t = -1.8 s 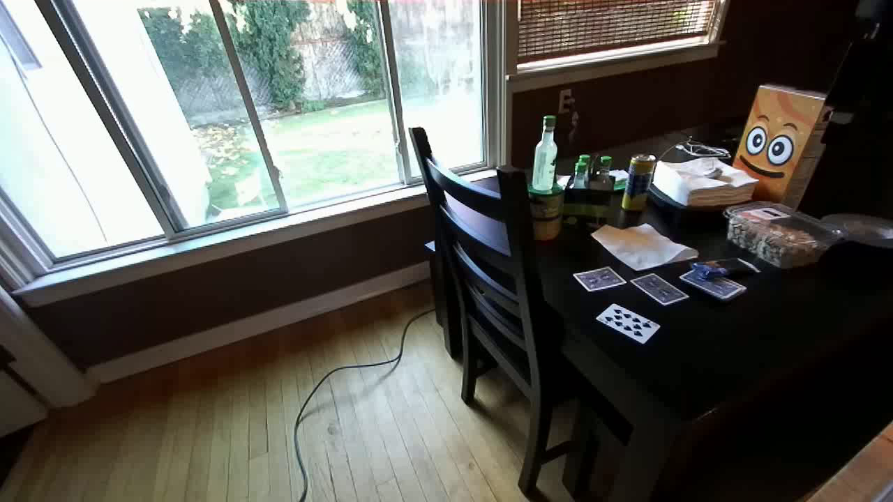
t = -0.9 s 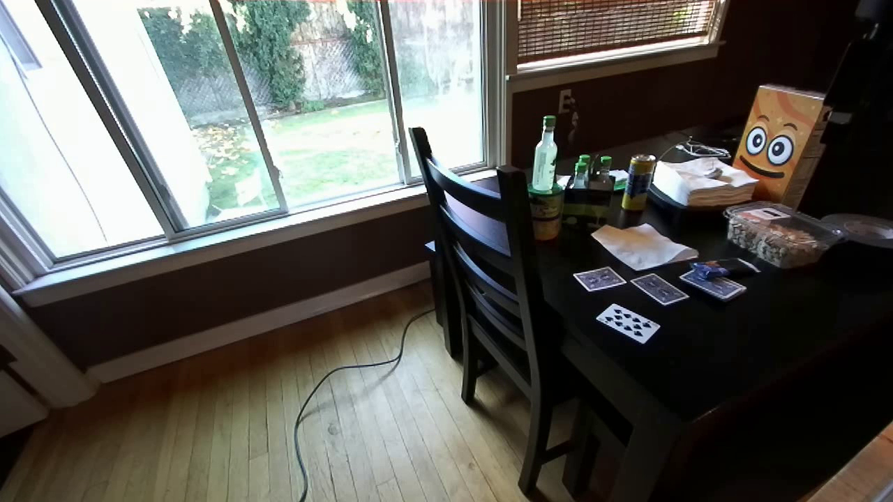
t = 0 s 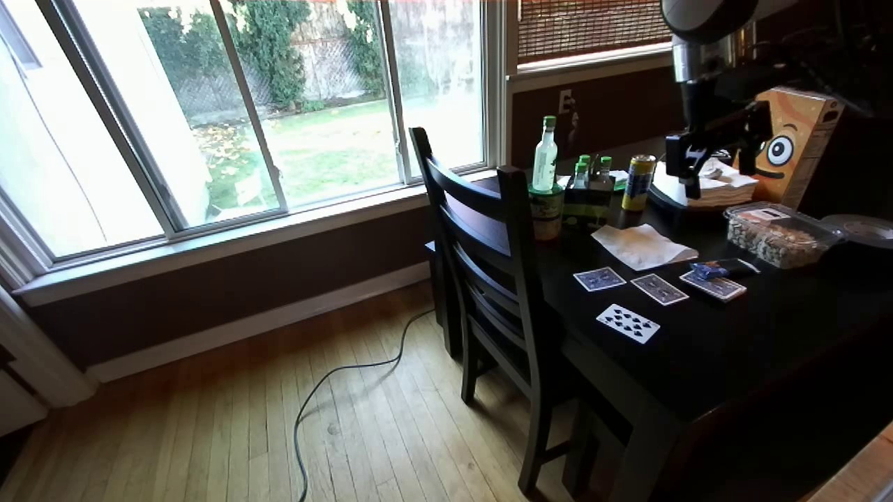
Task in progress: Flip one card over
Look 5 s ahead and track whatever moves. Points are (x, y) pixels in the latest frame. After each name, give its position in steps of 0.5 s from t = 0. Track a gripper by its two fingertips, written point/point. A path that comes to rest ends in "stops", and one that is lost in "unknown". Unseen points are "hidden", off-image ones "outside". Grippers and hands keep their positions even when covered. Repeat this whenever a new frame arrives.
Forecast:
gripper: (746, 177)/(695, 198) (729, 202)/(679, 227) (726, 206)/(677, 231) (714, 215)/(666, 243) (716, 234)/(672, 264) (707, 250)/(668, 278) (699, 256)/(674, 275) (697, 264)/(675, 281) (694, 269)/(682, 279) (686, 274)/(685, 275) (684, 271)/(684, 271)

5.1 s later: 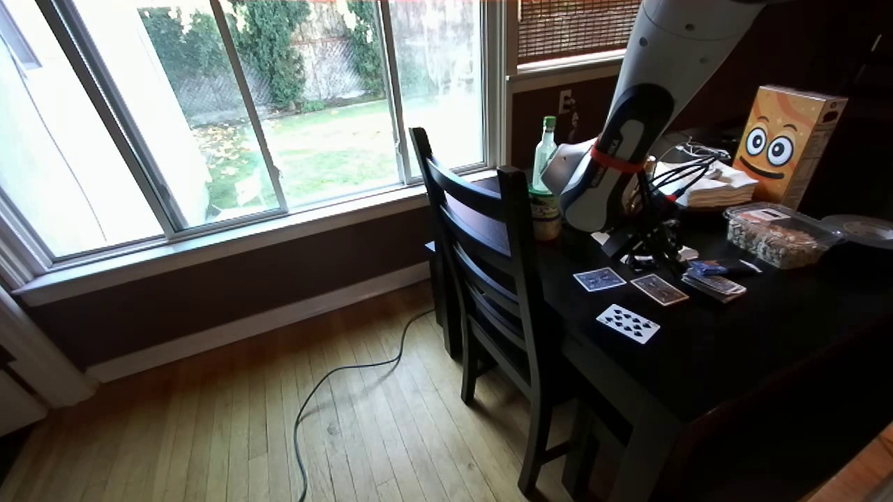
ace of spades card: (714, 280) (720, 268) (726, 264) (731, 260) (729, 256) (718, 250) (696, 242) (686, 237) (653, 234) (592, 231) (591, 225)
gripper: (683, 269)/(683, 270) (683, 255)/(683, 255) (691, 249)/(691, 250) (713, 240)/(712, 241) (719, 232)/(718, 233) (706, 228)/(705, 228) (694, 222)/(694, 222) (688, 218)/(687, 219) (658, 212)/(658, 212) (594, 216)/(594, 216) (600, 204)/(600, 204)

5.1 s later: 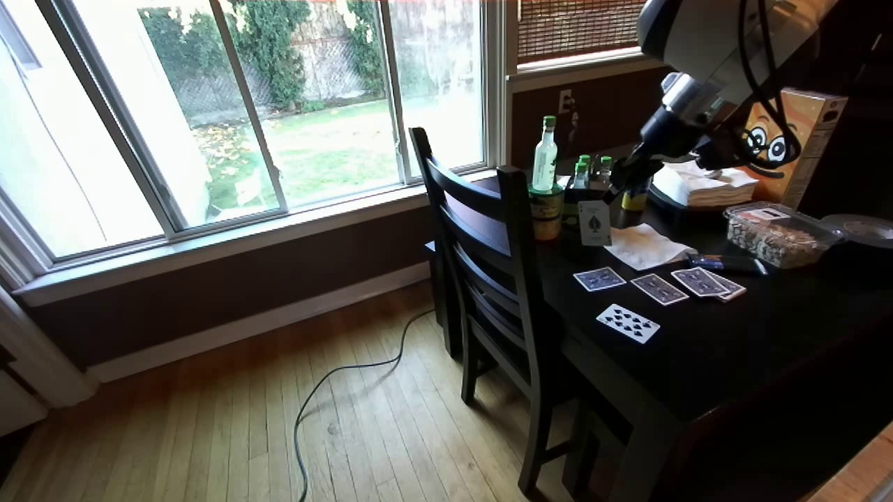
ace of spades card: (594, 223) (618, 252) (622, 262) (624, 271) (627, 281) (634, 294) (644, 307) (643, 319) (642, 328) stops
gripper: (608, 203)/(608, 203) (637, 231)/(637, 231) (649, 247)/(649, 246) (645, 255)/(645, 255) (645, 255)/(645, 255) (646, 269)/(646, 269) (654, 281)/(654, 281) (650, 286)/(650, 285) (647, 278)/(646, 273) (649, 258)/(631, 257) (678, 245)/(647, 255)

